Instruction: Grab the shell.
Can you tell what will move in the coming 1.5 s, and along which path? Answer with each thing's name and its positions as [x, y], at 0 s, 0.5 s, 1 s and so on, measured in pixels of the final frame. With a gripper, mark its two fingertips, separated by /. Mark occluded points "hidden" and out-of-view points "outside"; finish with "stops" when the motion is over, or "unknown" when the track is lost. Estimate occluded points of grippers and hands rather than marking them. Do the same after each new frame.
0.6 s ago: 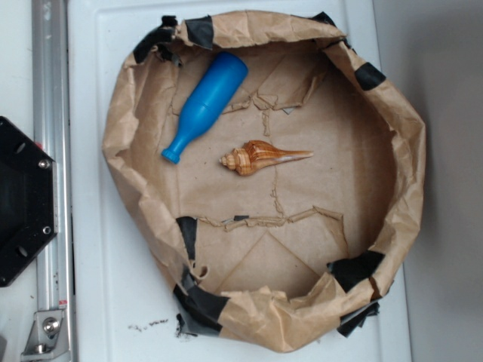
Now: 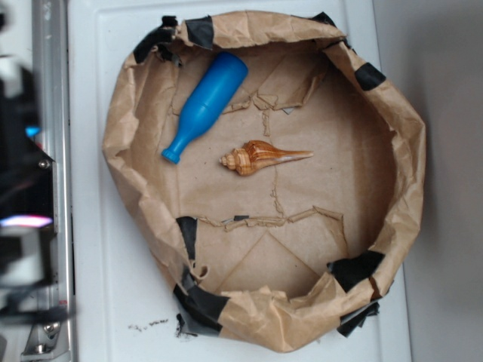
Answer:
orange spiral seashell: [261, 158] [261, 158] [268, 158] [277, 152]
black robot gripper: outside [248, 201]/[260, 118] [258, 192]/[270, 126] [269, 175]/[279, 132]

